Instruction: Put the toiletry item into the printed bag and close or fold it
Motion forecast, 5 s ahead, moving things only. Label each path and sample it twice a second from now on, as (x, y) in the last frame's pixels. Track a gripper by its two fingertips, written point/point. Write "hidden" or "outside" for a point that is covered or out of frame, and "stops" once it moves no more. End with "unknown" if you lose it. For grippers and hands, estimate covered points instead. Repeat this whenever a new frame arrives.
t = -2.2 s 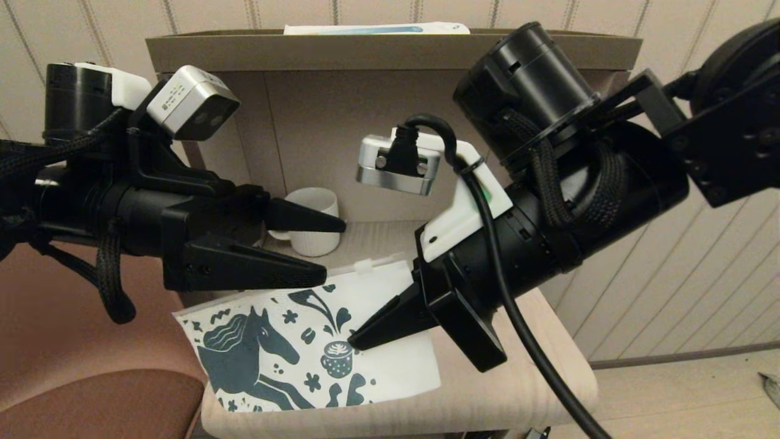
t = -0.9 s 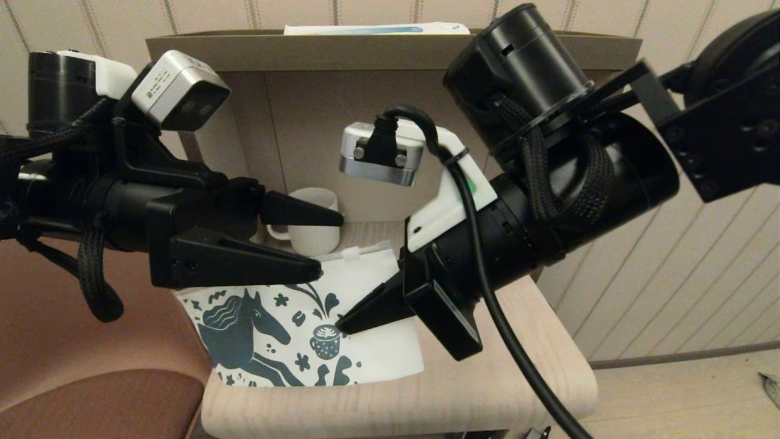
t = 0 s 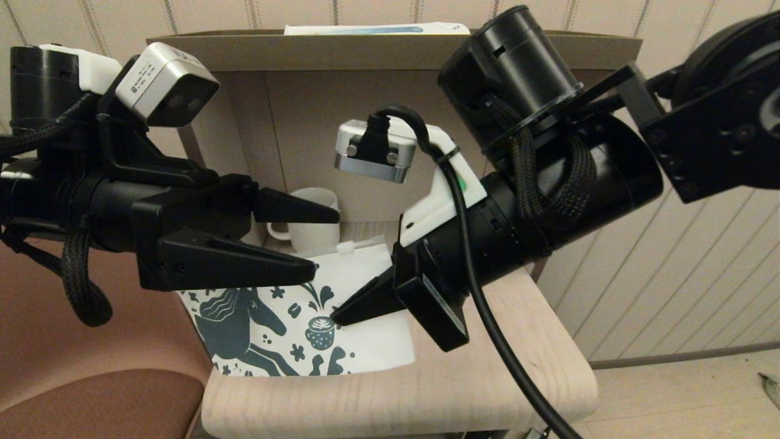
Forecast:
white horse-print zip bag: (299, 311) (304, 297) (296, 300) (287, 304) (278, 307) (274, 302) (274, 298) (278, 296) (283, 294) stops
robot's left gripper: (345, 222)/(321, 278) (343, 223)/(315, 284) (342, 223)/(302, 290) stops
robot's right gripper: (330, 328)/(331, 324) (333, 315)/(334, 312) (328, 317)/(330, 314) (309, 322)/(311, 319) (306, 324)/(308, 320) (298, 315)/(300, 311) (297, 319)/(300, 316) (301, 318)/(303, 315) (308, 313)/(310, 310) stops

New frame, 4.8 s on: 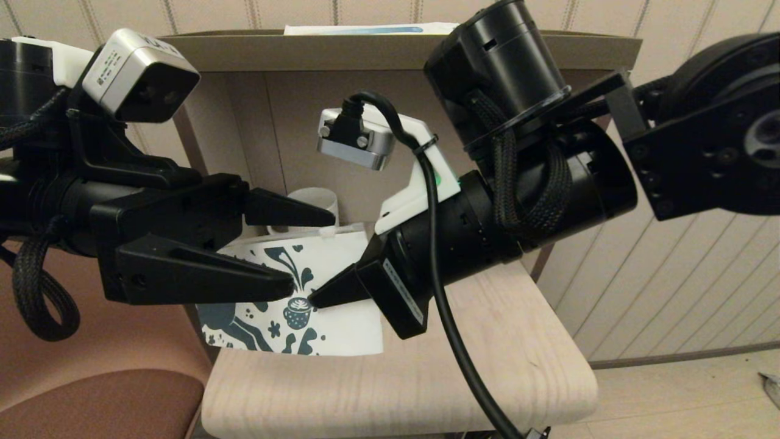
robot's left gripper: (341, 225)/(300, 294) (339, 222)/(296, 294) (341, 227)/(299, 298) (344, 229)/(302, 301) (343, 228)/(301, 302) (343, 229)/(301, 303) (336, 242)/(316, 278) (328, 255)/(327, 257) (332, 249)/(327, 257) (338, 224)/(316, 269) (320, 197)/(289, 246)
robot's right gripper: (308, 310)/(310, 306) (309, 312)/(311, 309) (310, 305)/(312, 302) (307, 305)/(309, 302) (309, 312)/(311, 309) (310, 309)/(312, 307) (309, 306)/(311, 303) (306, 292)/(308, 289) (306, 291)/(308, 289) (306, 298)/(308, 295) (301, 312)/(303, 309)

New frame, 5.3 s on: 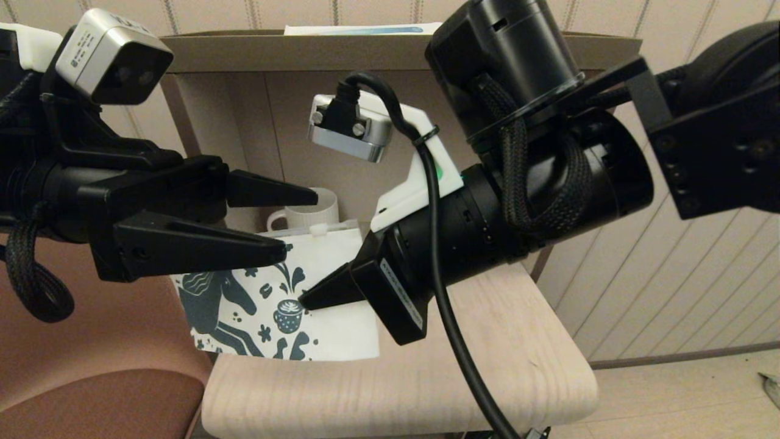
white horse-print zip bag: (272, 291) (271, 287) (269, 290) (267, 287) (267, 286) (267, 284) (271, 282) (276, 281) (280, 287) (288, 289) (290, 290)
robot's left gripper: (322, 201)/(291, 255) (331, 208)/(298, 267) (331, 208)/(297, 269) (334, 211)/(300, 275) (335, 214)/(300, 279) (333, 218)/(305, 272) (324, 239)/(323, 241) (328, 242)/(327, 244) (329, 235)/(328, 236) stops
robot's right gripper: (297, 311)/(300, 308) (294, 305)/(297, 302) (293, 309)/(295, 306) (291, 306)/(294, 303) (291, 303)/(293, 300) (291, 304)/(293, 301) (288, 298)/(291, 295) (289, 292)/(291, 289) (300, 297)/(303, 294) (306, 298)/(308, 295) (309, 301)/(312, 298)

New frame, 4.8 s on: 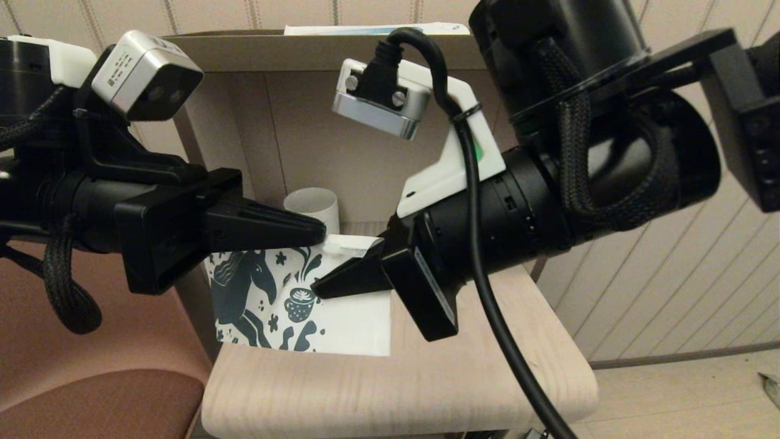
white horse-print zip bag: (292, 290) (286, 290) (280, 290) (274, 287) (269, 290) (270, 288) (268, 285) (272, 280) stops
robot's left gripper: (332, 238)/(331, 239) (327, 230)/(326, 231) (324, 213)/(319, 223) (327, 203)/(307, 239) (329, 204)/(302, 252) (329, 204)/(299, 259) (329, 206)/(298, 265) (329, 207)/(298, 270) (329, 207)/(298, 270) (330, 209)/(299, 273) (325, 225)/(311, 256)
robot's right gripper: (308, 300)/(311, 296) (308, 303)/(311, 300) (303, 305)/(305, 302) (293, 303)/(295, 300) (291, 306)/(294, 303) (292, 305)/(294, 301) (289, 300)/(291, 297) (293, 296)/(295, 293) (291, 291)/(294, 288) stops

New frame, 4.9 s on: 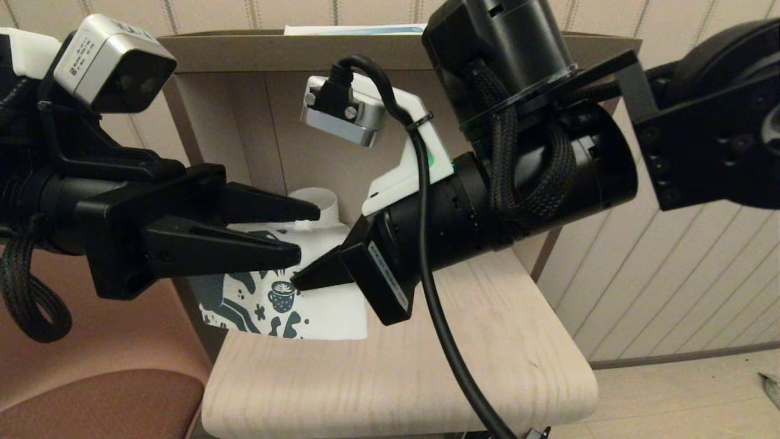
robot's left gripper: (326, 220)/(308, 260) (319, 238)/(319, 240) (324, 228)/(316, 247) (325, 202)/(311, 248) (324, 199)/(308, 253) (325, 200)/(308, 259) (329, 204)/(311, 267) (331, 207)/(312, 273) (330, 229)/(326, 243) (331, 235)/(330, 237) (333, 210)/(330, 236)

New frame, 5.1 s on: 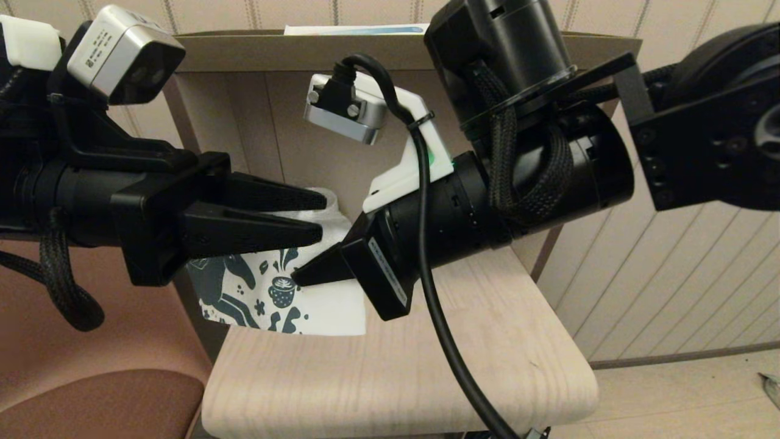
white horse-print zip bag: (271, 272) (271, 270) (270, 273) (268, 276) (267, 276) (266, 276) (266, 276) (267, 276) (278, 260) (297, 260) (339, 263)
robot's left gripper: (333, 207)/(329, 237) (336, 205)/(331, 255) (336, 204)/(330, 262) (335, 203)/(328, 265) (334, 204)/(326, 269) (334, 207)/(327, 265) (332, 229)/(331, 232) (330, 227)/(330, 230) (282, 180)/(281, 182) (279, 179)/(278, 181) (284, 183)/(283, 185)
robot's right gripper: (290, 286)/(292, 283) (289, 283)/(292, 280) (289, 287)/(291, 284) (288, 295)/(290, 292) (286, 293)/(288, 290) (284, 292)/(286, 289) (282, 288)/(285, 285) (283, 287)/(286, 284) (310, 300)/(313, 296) (339, 297)/(341, 293) (387, 288)/(388, 285)

